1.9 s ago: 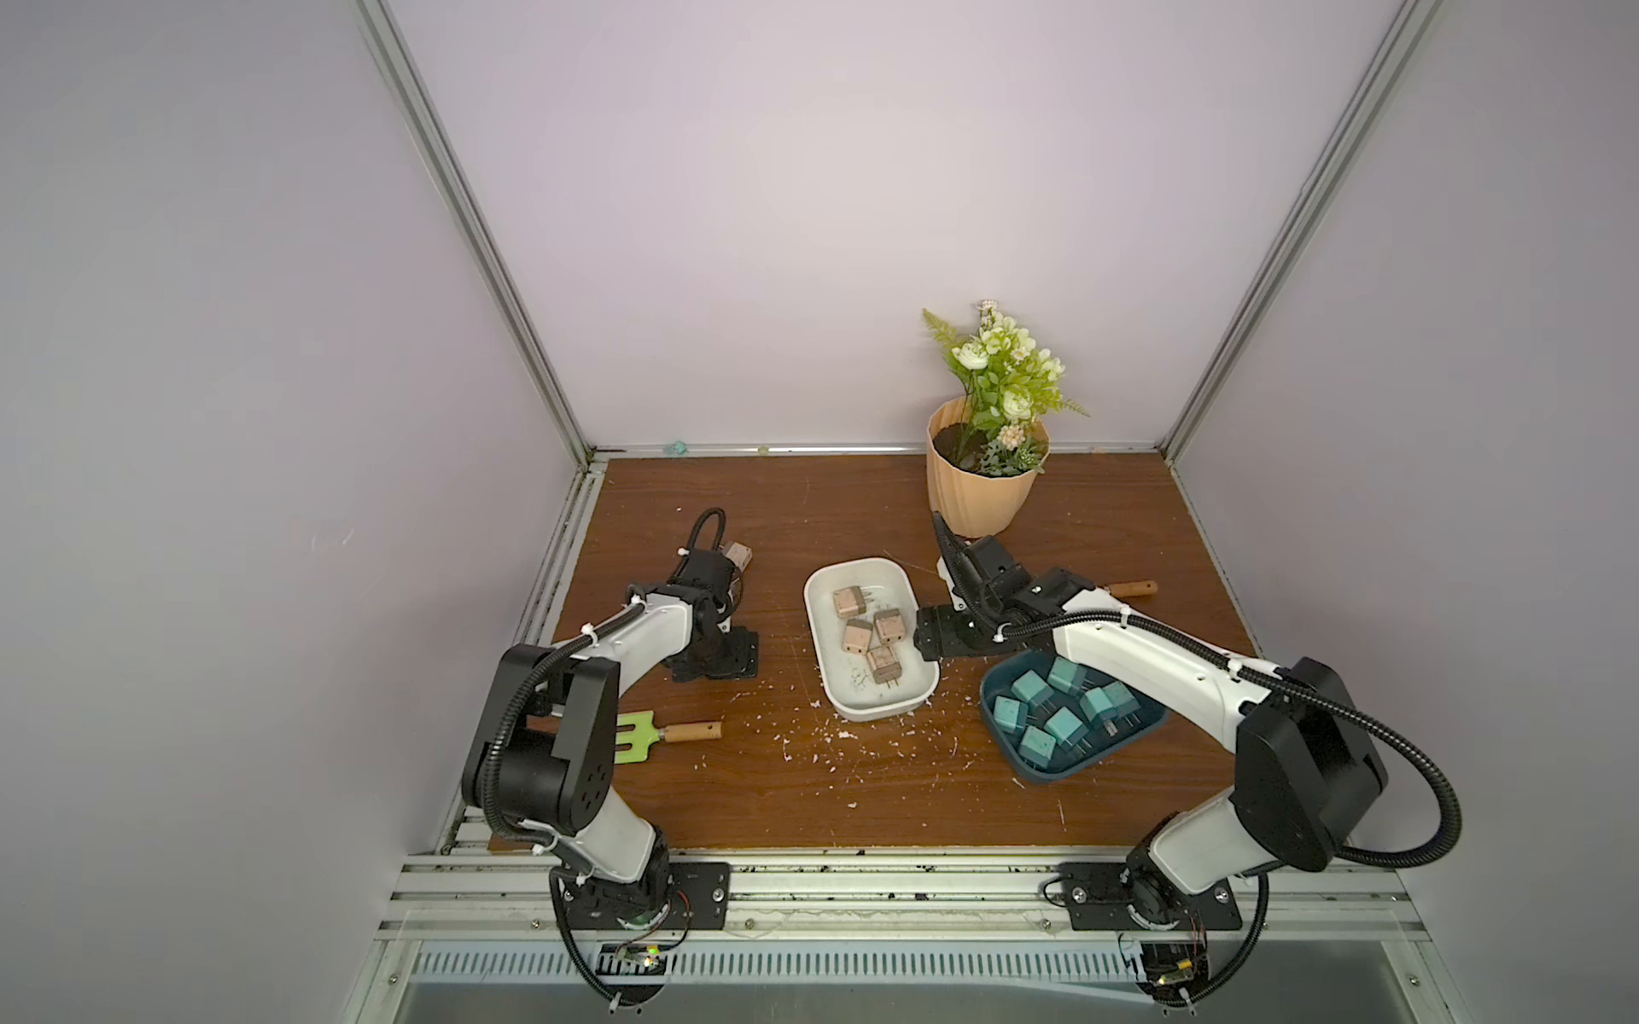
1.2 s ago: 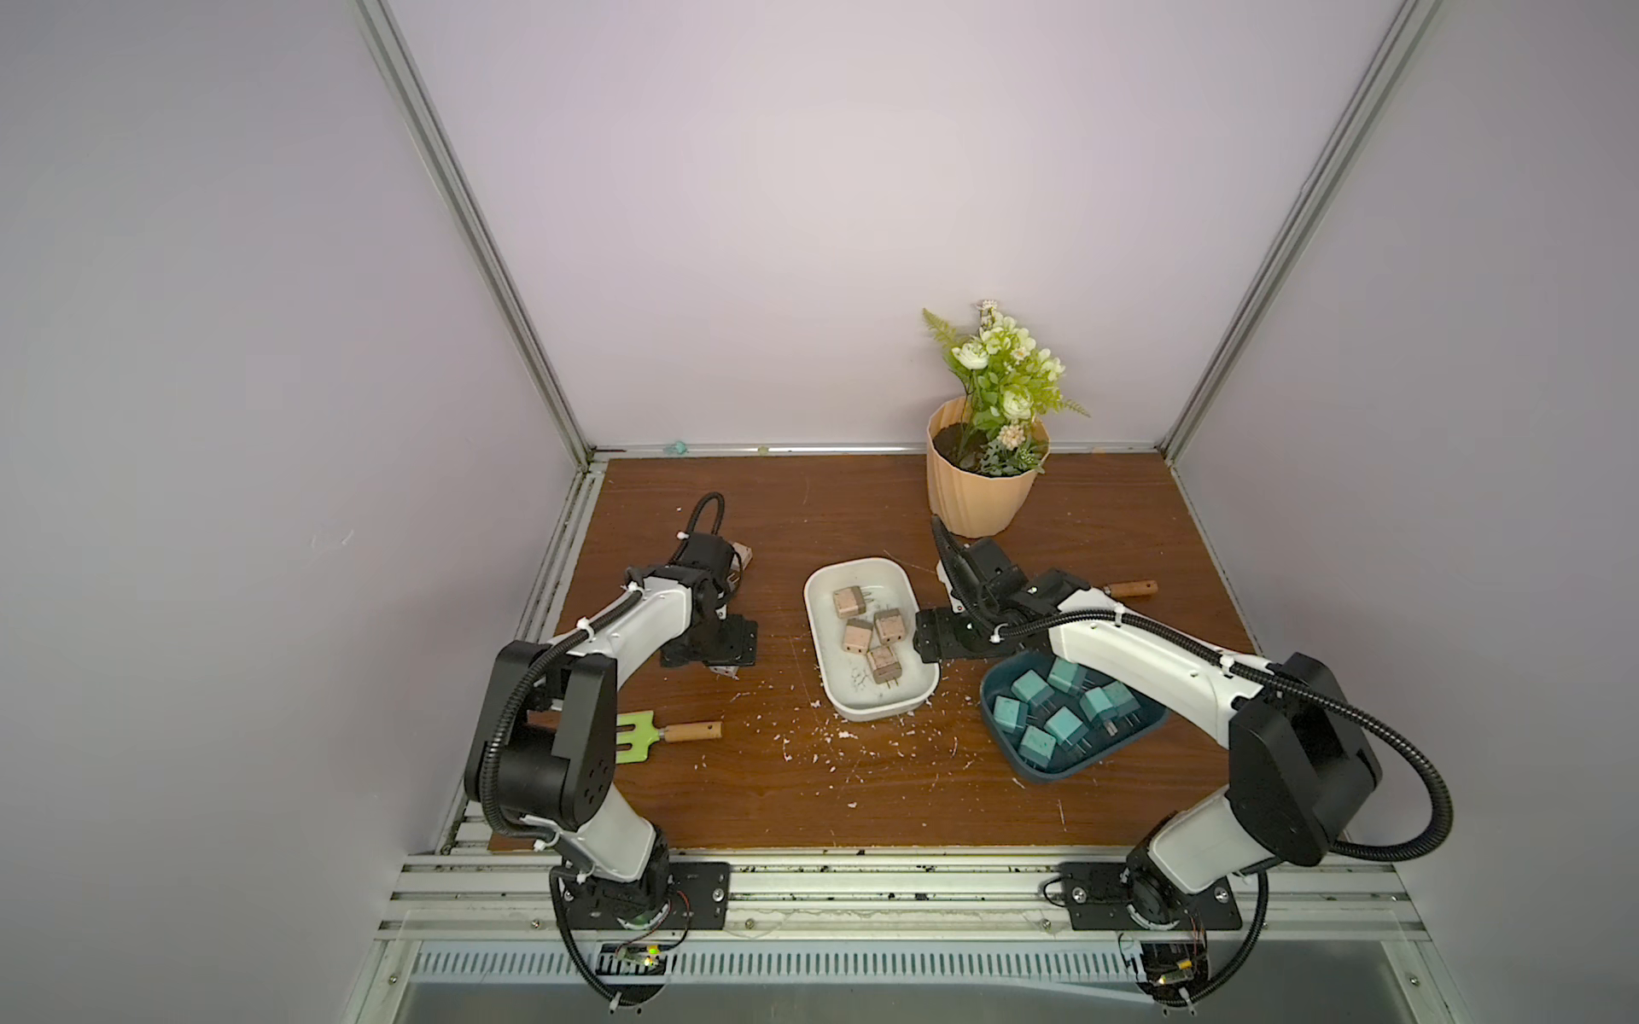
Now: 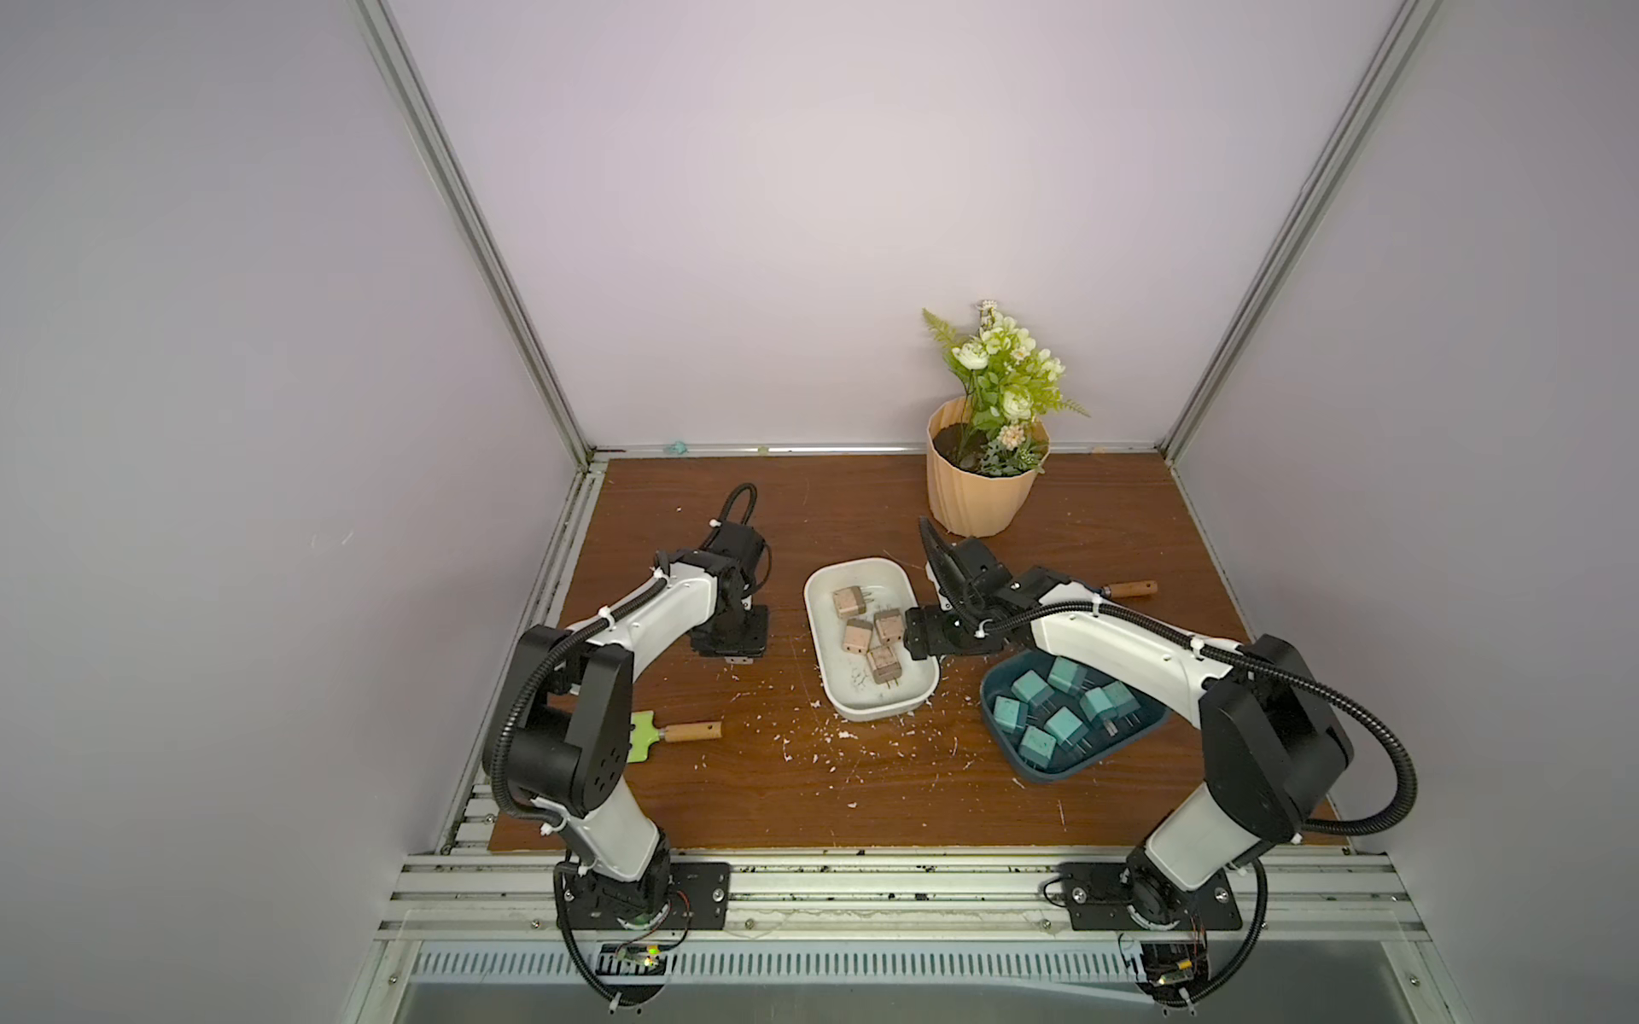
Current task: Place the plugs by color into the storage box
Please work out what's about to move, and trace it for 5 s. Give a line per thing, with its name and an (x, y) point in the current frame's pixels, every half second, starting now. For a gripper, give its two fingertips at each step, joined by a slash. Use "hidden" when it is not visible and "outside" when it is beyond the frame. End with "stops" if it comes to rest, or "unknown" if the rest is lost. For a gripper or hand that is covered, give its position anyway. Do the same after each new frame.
pink plug: (738, 655) hidden (855, 681) stops
robot's left gripper: (730, 650)/(756, 649) (798, 617)/(826, 613) (845, 656)/(873, 657) (835, 622)/(882, 623) (688, 583)/(743, 567) (706, 563)/(756, 555) (718, 604)/(762, 598) (724, 610)/(744, 607) (704, 609)/(759, 599) (719, 600)/(762, 566) (724, 623)/(751, 591)
robot's right gripper: (906, 641)/(955, 639) (905, 627)/(955, 622) (913, 631)/(963, 626) (925, 637)/(976, 632) (921, 638)/(971, 633) (918, 634)/(968, 629) (926, 646)/(977, 644) (926, 641)/(977, 640) (936, 651)/(987, 651) stops

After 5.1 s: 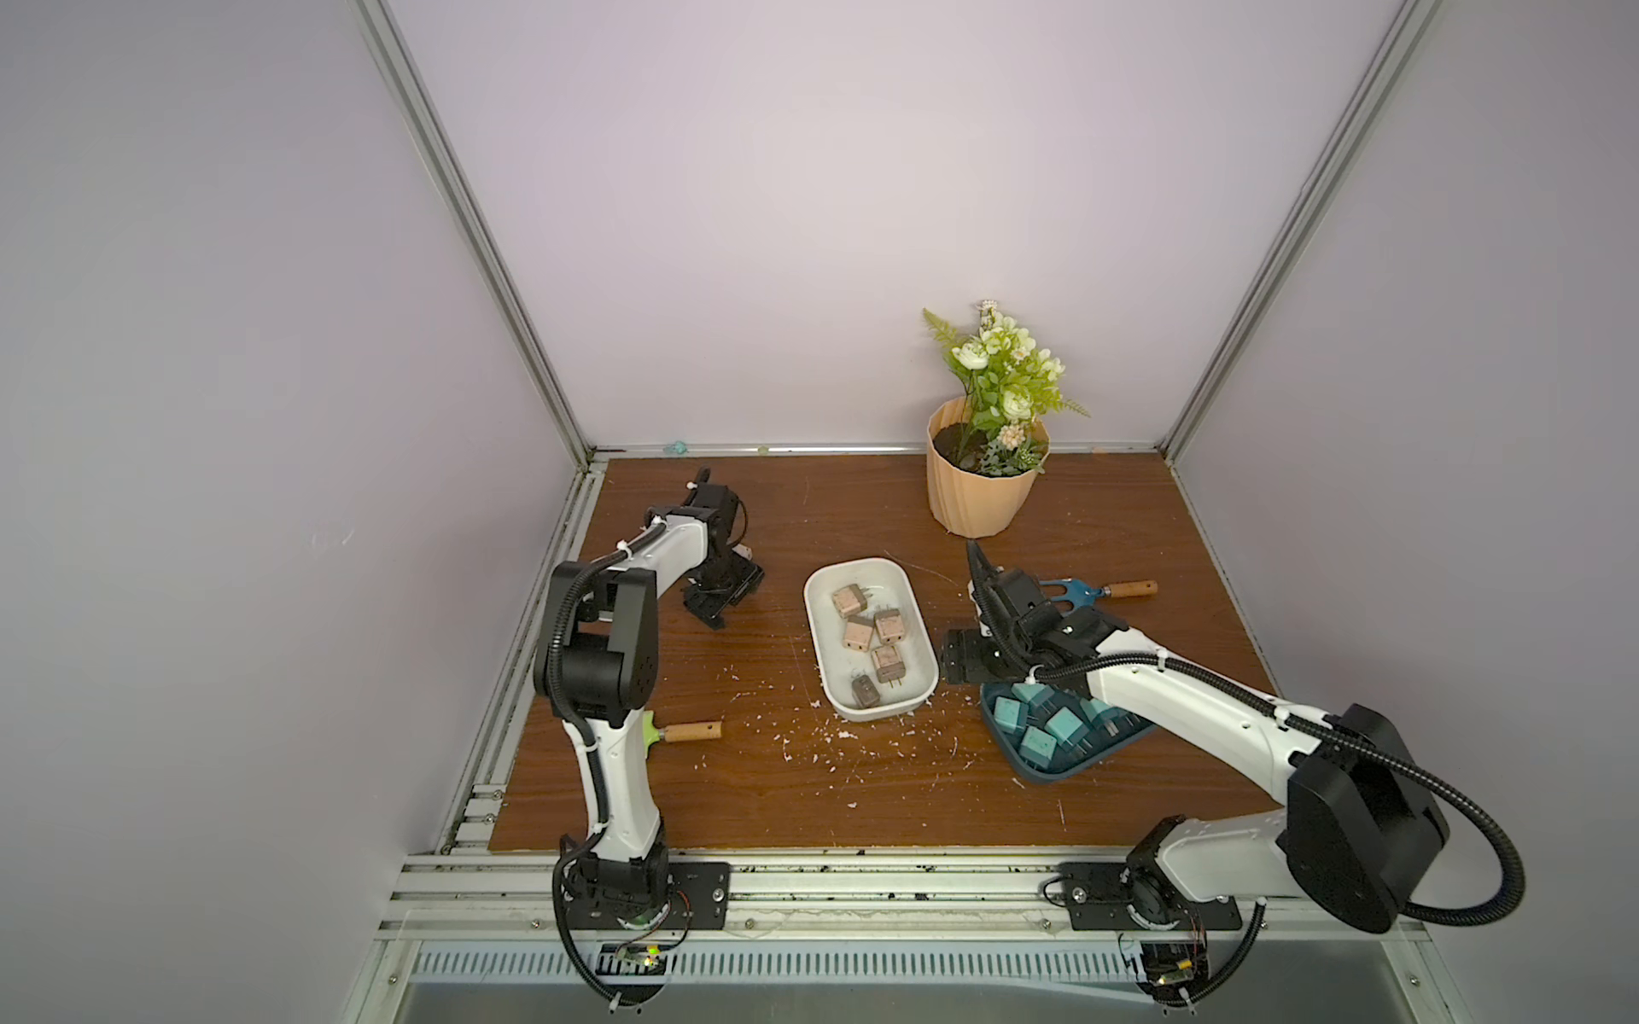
pink plug: hidden (732, 589) (732, 589) (738, 582) (738, 585) (738, 588) (740, 584) hidden hidden hidden (853, 614)
robot's left gripper: (724, 624)/(750, 592) (717, 611)/(747, 573) (719, 602)/(747, 567) (728, 579)/(758, 556) (729, 593)/(761, 578) (732, 591)/(754, 582) (741, 588)/(765, 581) (829, 615)/(855, 612) (835, 631)/(860, 630) (831, 628)/(867, 628) (841, 619)/(870, 619)

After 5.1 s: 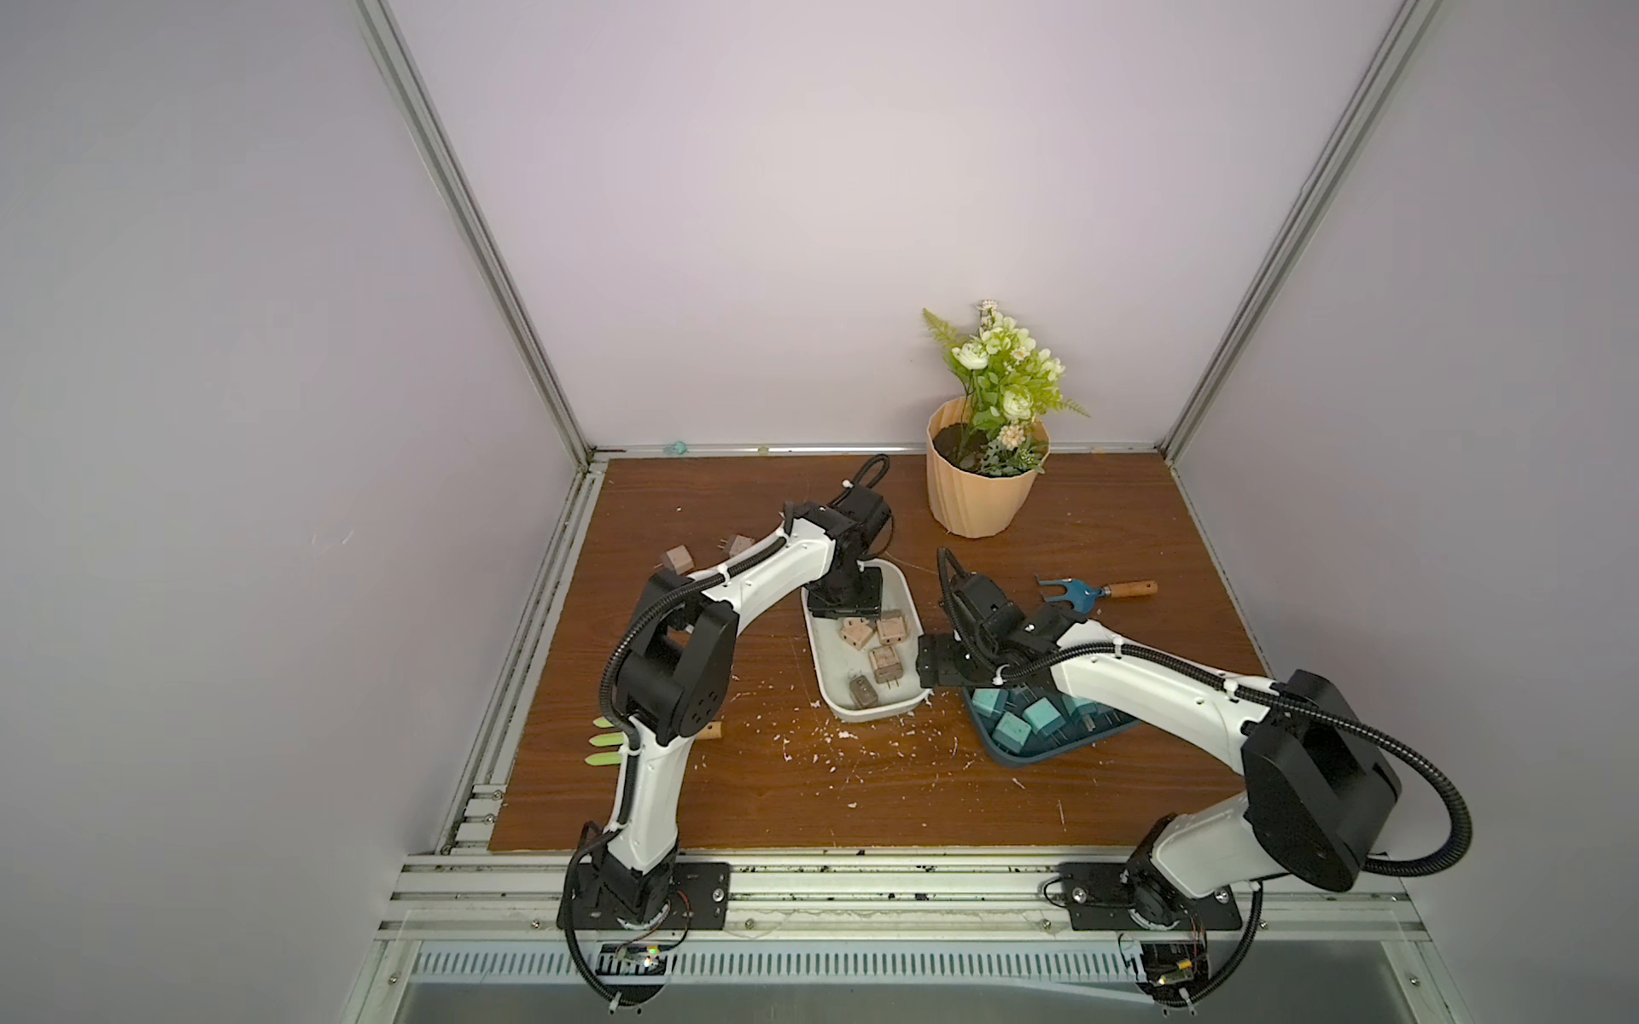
pink plug: (740, 548) (740, 548) (740, 548) (740, 548) (740, 550) (741, 550) (745, 548) (743, 547) (756, 562) (790, 604) (824, 646)
robot's left gripper: (842, 616)/(874, 615) (841, 615)/(889, 614) (749, 522)/(808, 510) (719, 557)/(772, 539) (733, 564)/(780, 541) (729, 557)/(771, 536) (731, 550)/(754, 540) (731, 549)/(753, 543) (757, 546)/(782, 541) (823, 595)/(850, 594) (824, 642)/(851, 643)

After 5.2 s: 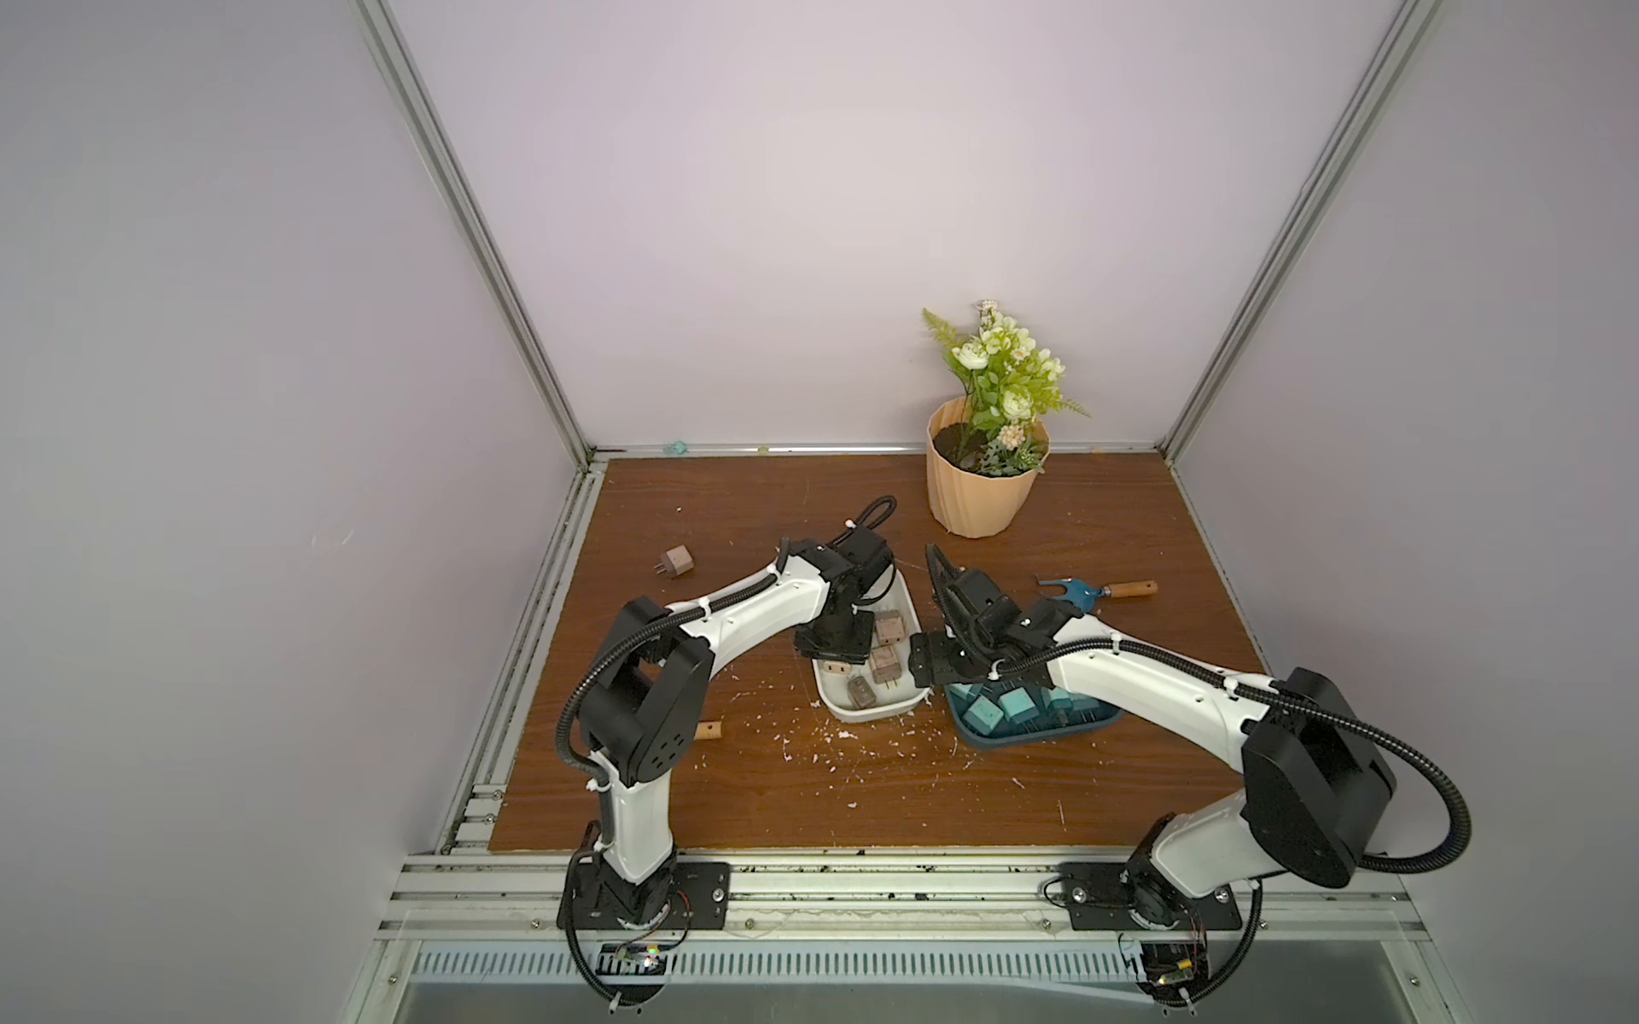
robot's left gripper: (829, 654)/(855, 656) (830, 656)/(856, 659) (820, 665)/(855, 669) (825, 600)/(874, 605) (657, 552)/(717, 537) (656, 549)/(707, 531) (676, 534)/(724, 515) (693, 553)/(740, 534) (693, 593)/(743, 571) (658, 604)/(709, 576) (658, 597)/(699, 574)

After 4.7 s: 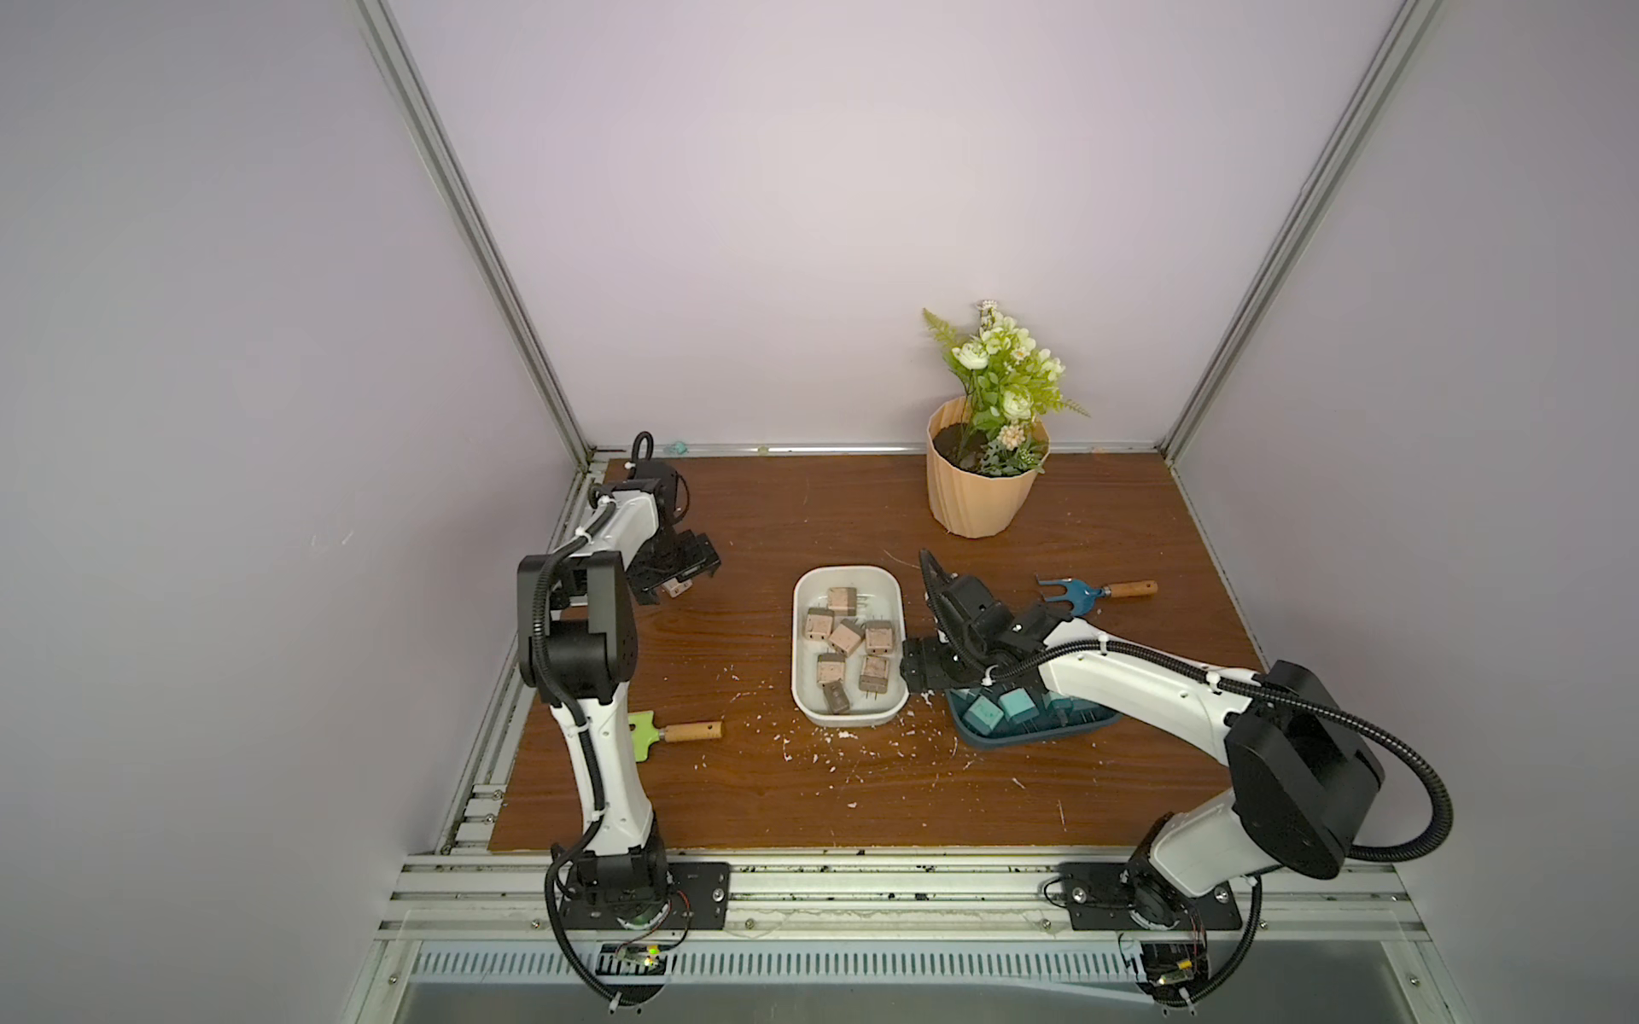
pink plug: (673, 584) (672, 582) (671, 579) (707, 553) hidden hidden hidden hidden hidden hidden (855, 648)
robot's left gripper: (661, 600)/(709, 574) (657, 600)/(693, 581) (661, 592)/(682, 582) (705, 558)/(729, 548) (826, 611)/(852, 607) (845, 640)/(870, 639) (860, 630)/(886, 629) (846, 659)/(872, 658) (840, 655)/(892, 655) (779, 574)/(843, 565) (711, 590)/(781, 582)
robot's right gripper: (902, 671)/(953, 668) (909, 675)/(960, 672) (911, 677)/(962, 674) (911, 674)/(963, 671) (919, 676)/(971, 674) (927, 680)/(979, 680) (926, 681)/(979, 680) (924, 684)/(976, 683) (918, 679)/(970, 678) (940, 660)/(994, 662) (971, 661)/(1022, 673)

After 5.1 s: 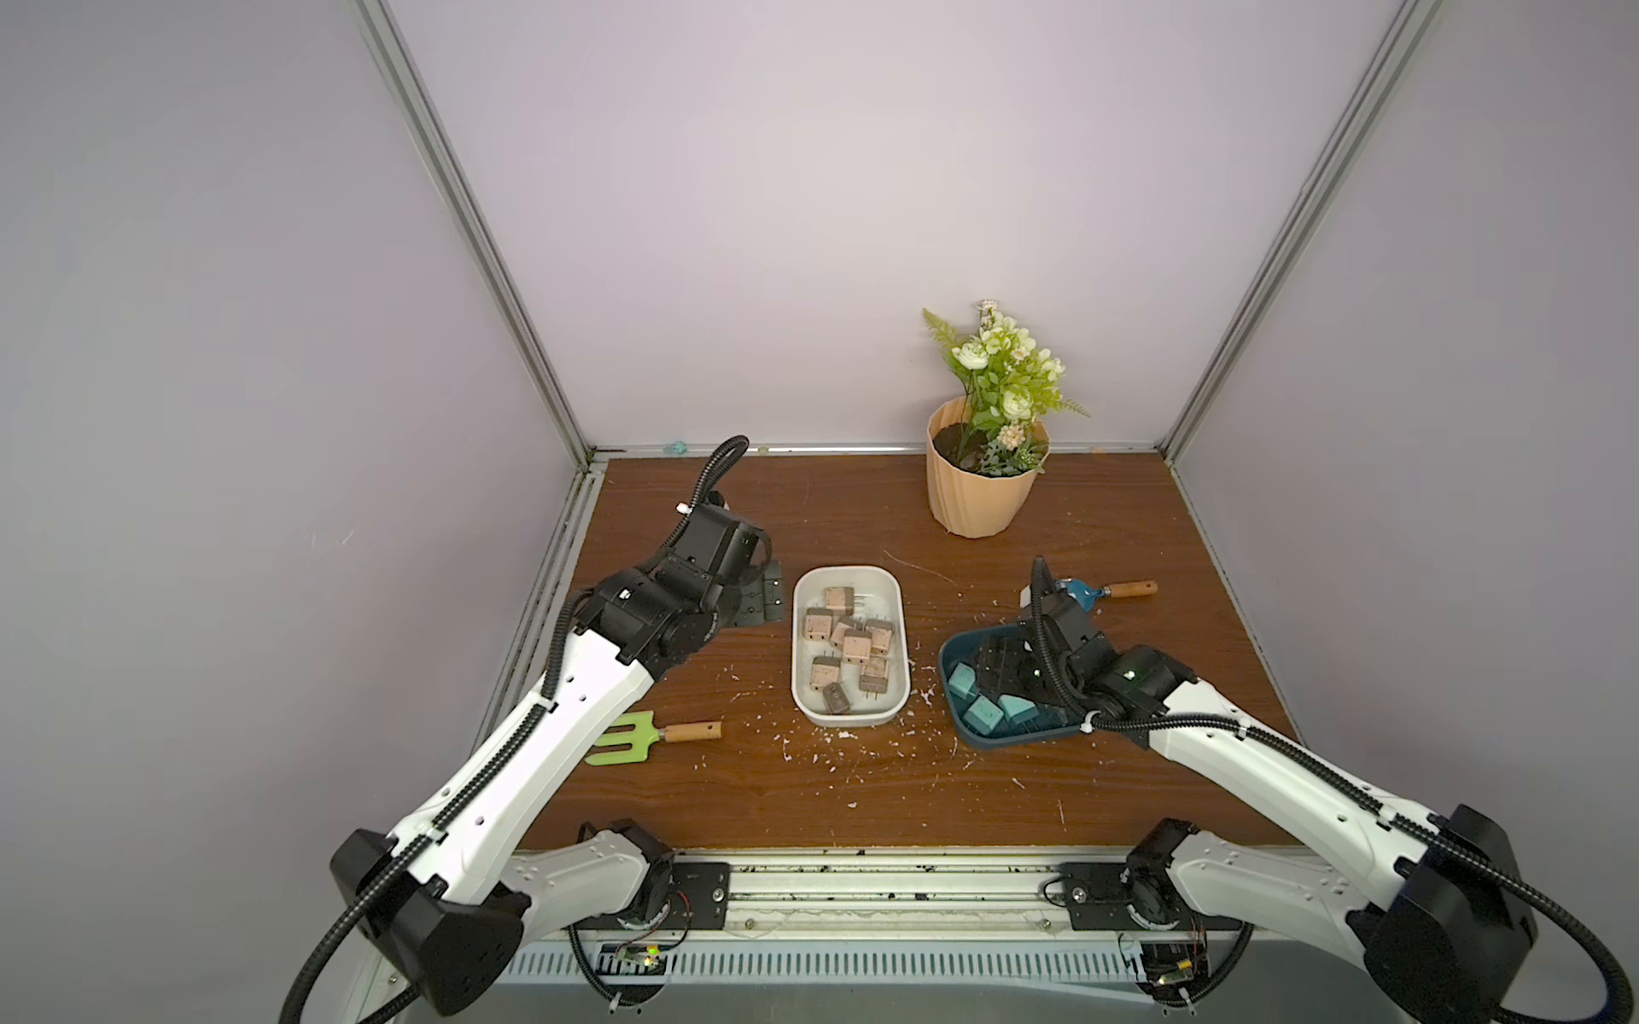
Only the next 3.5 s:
robot's left gripper: (700, 590)/(771, 581) (619, 610)/(694, 597) (622, 646)/(692, 628) (593, 668)/(657, 640) (628, 618)/(691, 605) stops
robot's right gripper: (974, 657)/(1024, 670) (1117, 601)/(1168, 635) (1118, 640)/(1167, 678) (1083, 614)/(1142, 624) (1050, 593)/(1108, 592) (1054, 581)/(1113, 580) (1063, 593)/(1124, 593) (1063, 593)/(1124, 592)

